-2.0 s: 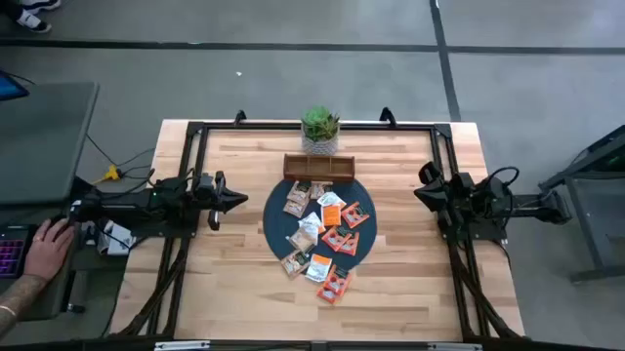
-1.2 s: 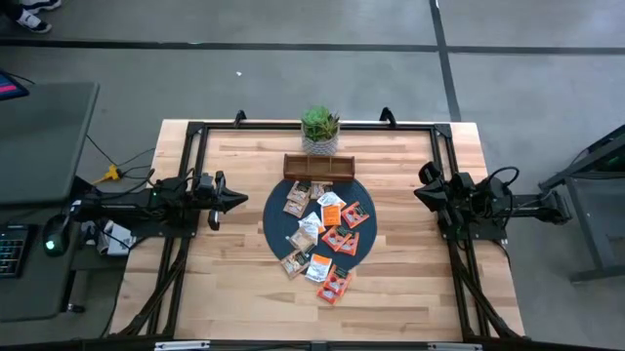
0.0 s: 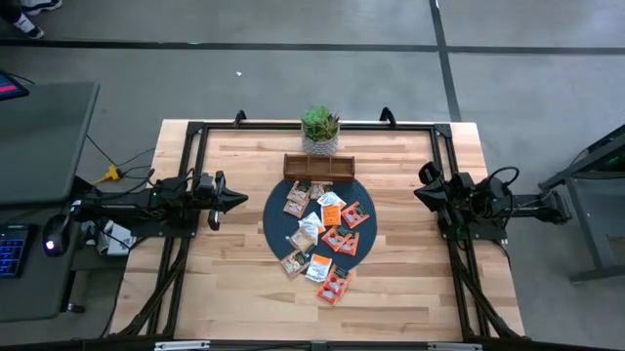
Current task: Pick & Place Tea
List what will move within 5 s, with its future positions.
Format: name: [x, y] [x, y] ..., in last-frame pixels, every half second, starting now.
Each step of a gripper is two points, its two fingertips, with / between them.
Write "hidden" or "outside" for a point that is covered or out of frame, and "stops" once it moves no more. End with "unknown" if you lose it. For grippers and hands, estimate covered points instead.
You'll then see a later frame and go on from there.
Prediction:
robot's left gripper: [248, 199]/[248, 199] [248, 199]/[248, 199] [245, 195]/[245, 195] [245, 192]/[245, 192] [246, 192]/[246, 192] [269, 201]/[269, 201] [282, 219]/[282, 222] [290, 207]/[289, 219] [293, 206]/[291, 217] stops

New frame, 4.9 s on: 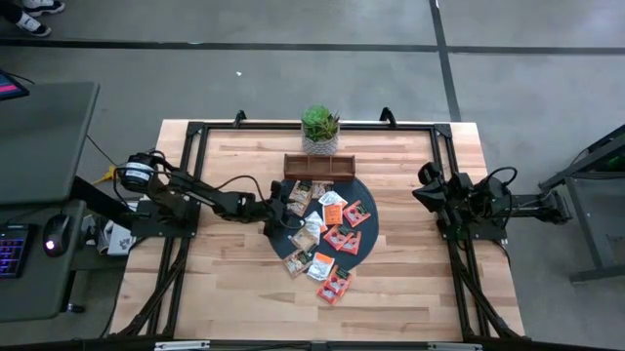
tan tea packet: [300, 198] [300, 198] [298, 195] [299, 196] [304, 196] [307, 191] [310, 185] [315, 171] [317, 154] [318, 148] [319, 144]
robot's left gripper: [294, 203]/[292, 214] [292, 207]/[291, 213] [290, 209]/[290, 209] [293, 210]/[293, 210] [298, 206]/[298, 206] [305, 202]/[305, 202] [307, 192]/[307, 192] [312, 178]/[312, 178] [313, 165]/[313, 165] [315, 160]/[315, 160] [317, 156]/[317, 156]
robot's right gripper: [413, 192]/[413, 192] [413, 192]/[413, 192] [413, 192]/[413, 192] [413, 193]/[413, 192] [413, 193]/[412, 192] [413, 193]/[412, 192] [413, 192]/[412, 191] [416, 188]/[416, 187] [398, 181]/[398, 181] [370, 172]/[370, 171] [378, 148]/[378, 147]

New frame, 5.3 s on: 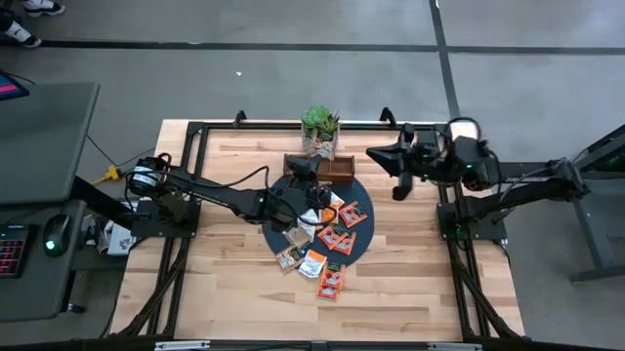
tan tea packet: [319, 142] [320, 141] [320, 140] [320, 140] [320, 140] [320, 140] [320, 139] [320, 141] [321, 146] [321, 151] [317, 159]
robot's left gripper: [319, 154]/[319, 154] [320, 153]/[320, 153] [321, 153]/[321, 153] [323, 153]/[323, 153] [322, 153]/[322, 153] [321, 150]/[321, 150] [322, 150]/[322, 150] [323, 151]/[323, 151] [324, 151]/[326, 154] [305, 145]/[312, 153] [288, 157]/[294, 165]
robot's right gripper: [364, 150]/[364, 149] [355, 140]/[355, 140] [354, 133]/[354, 132] [346, 139]/[349, 135] [339, 137]/[344, 130] [333, 136]/[336, 129] [335, 132]/[336, 129] [335, 131]/[335, 131] [335, 132]/[335, 132] [336, 137]/[336, 137] [325, 165]/[325, 165]

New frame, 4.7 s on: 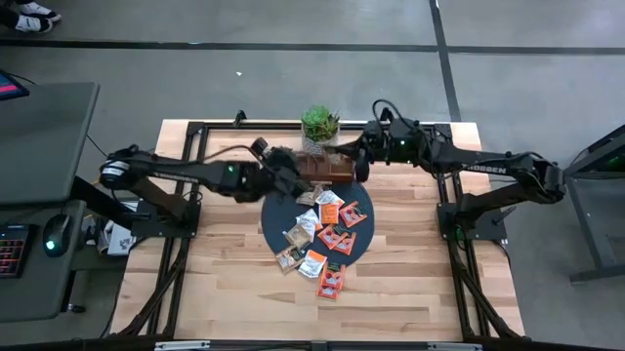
tan tea packet: [321, 153] [315, 163] [304, 166] [290, 159] [292, 160] [295, 160] stops
robot's left gripper: [292, 151]/[299, 158] [272, 162]/[279, 169] [254, 168]/[258, 174] [247, 171]/[250, 177] [246, 172]/[249, 178] [246, 172]/[249, 178] [246, 172]/[249, 178] [246, 172]/[249, 178] [247, 175]/[250, 181] [265, 188]/[269, 195] [282, 200]/[286, 206]
robot's right gripper: [336, 150]/[336, 150] [317, 167]/[317, 167] [304, 160]/[304, 160] [292, 155]/[292, 155] [296, 154]/[296, 154] [299, 152]/[299, 152] [296, 152]/[298, 150] [289, 152]/[292, 147] [294, 169]/[297, 163] [309, 194]/[311, 188] [318, 196]/[319, 195]

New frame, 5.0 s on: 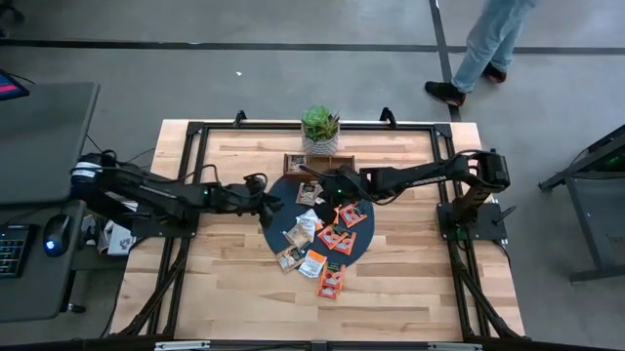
tan tea packet: [309, 193] [309, 193] [309, 193] [309, 193] [308, 193] [307, 193] [306, 200] [306, 210] [306, 214] stops
round dark blue mat: [318, 220] [318, 220] [318, 220] [318, 220] [318, 220] [318, 220] [318, 226] [317, 233] [316, 236] stops
pile of assorted tea packets: [322, 243] [322, 243] [322, 243] [322, 243] [322, 243] [322, 243] [323, 249] [323, 256] [323, 259] stops
robot's left gripper: [282, 200]/[286, 206] [287, 205]/[291, 209] [285, 198]/[290, 201] [286, 199]/[291, 202] [286, 200]/[291, 203] [286, 200]/[291, 203] [285, 200]/[290, 204] [287, 208]/[291, 210] [295, 207]/[299, 210] [288, 207]/[294, 208] [293, 213]/[299, 213]
robot's right gripper: [318, 196]/[319, 195] [314, 192]/[314, 192] [313, 195]/[313, 195] [313, 196]/[313, 196] [312, 195]/[312, 195] [312, 196]/[312, 196] [311, 202]/[311, 202] [310, 218]/[310, 218] [308, 222]/[308, 222] stops

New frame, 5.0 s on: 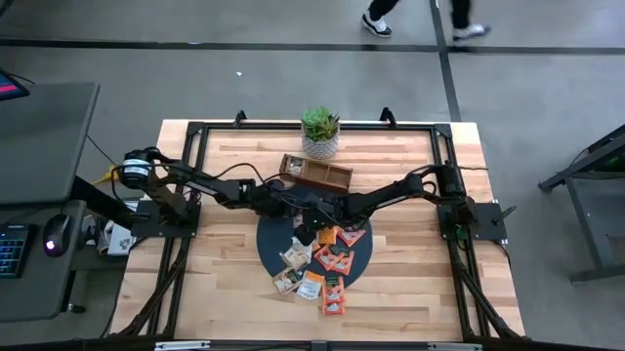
tan tea packet: [303, 216] [304, 217] [304, 217] [304, 217] [306, 217] [309, 216] [312, 215] [314, 214] [315, 213] stops
robot's left gripper: [293, 213]/[299, 213] [296, 210]/[302, 211] [297, 211]/[301, 211] [299, 211]/[300, 211] [301, 210]/[301, 210] [301, 209]/[301, 209] [306, 209]/[306, 209] [308, 210]/[308, 210] [310, 210]/[310, 210] [311, 209]/[311, 209] [315, 206]/[315, 206]
robot's right gripper: [304, 223]/[304, 223] [305, 224]/[305, 224] [304, 224]/[304, 224] [303, 225]/[303, 225] [305, 223]/[305, 223] [304, 223]/[304, 223] [307, 213]/[307, 213] [318, 201]/[319, 200] [319, 209]/[320, 201] [322, 214]/[323, 206] [324, 211]/[325, 204]

